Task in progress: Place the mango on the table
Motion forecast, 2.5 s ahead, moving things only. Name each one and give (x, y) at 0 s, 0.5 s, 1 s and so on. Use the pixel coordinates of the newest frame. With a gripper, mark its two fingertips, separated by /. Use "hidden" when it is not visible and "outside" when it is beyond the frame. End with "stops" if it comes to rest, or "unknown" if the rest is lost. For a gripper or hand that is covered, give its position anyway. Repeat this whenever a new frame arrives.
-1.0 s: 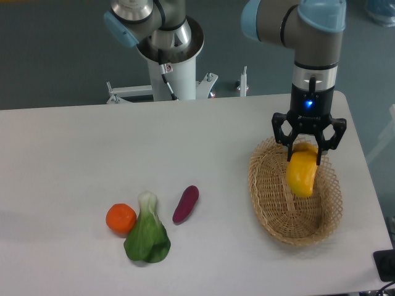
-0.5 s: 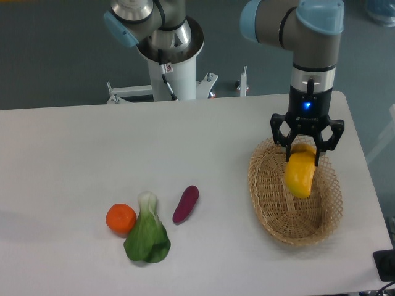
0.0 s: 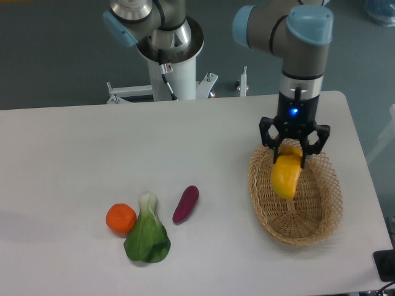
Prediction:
yellow mango: (286, 173) (233, 158) (182, 158) (169, 163) (166, 170) (164, 175)
gripper: (302, 166)/(277, 162) (239, 153)/(220, 145) (192, 155)/(177, 145) (179, 163)/(164, 151) (177, 171)/(161, 159) (182, 175)/(159, 157)

